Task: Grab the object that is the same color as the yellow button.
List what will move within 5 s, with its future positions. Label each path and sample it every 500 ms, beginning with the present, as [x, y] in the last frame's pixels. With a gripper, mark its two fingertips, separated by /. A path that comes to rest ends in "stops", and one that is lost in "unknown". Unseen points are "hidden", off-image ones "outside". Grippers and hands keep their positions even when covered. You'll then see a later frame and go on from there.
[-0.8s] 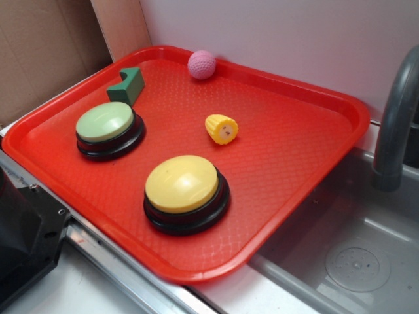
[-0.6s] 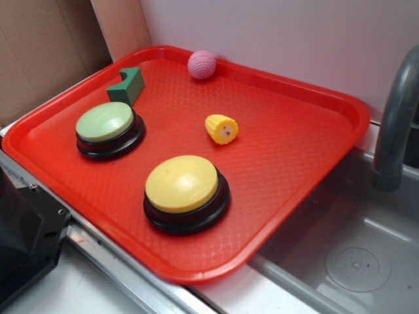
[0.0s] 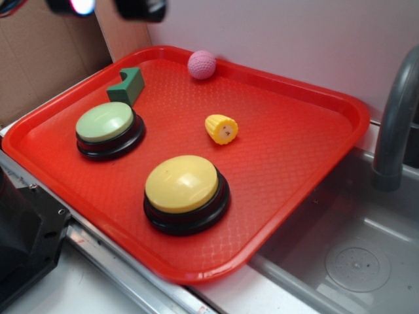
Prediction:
yellow toy corn: [221, 129] [221, 129] [221, 129] [221, 129] [226, 120] [230, 120] [231, 120] [236, 120] [251, 117] [255, 115] [255, 114]
robot's right gripper: [95, 16]/[150, 16] [138, 31]/[201, 19] [176, 76]/[233, 66] [198, 132]/[250, 123] [216, 156]/[252, 153] [216, 85]/[237, 82] [213, 104]/[254, 111] [219, 141]/[261, 154] [218, 123]/[242, 129] [223, 60]/[248, 64] [223, 94]/[276, 96]

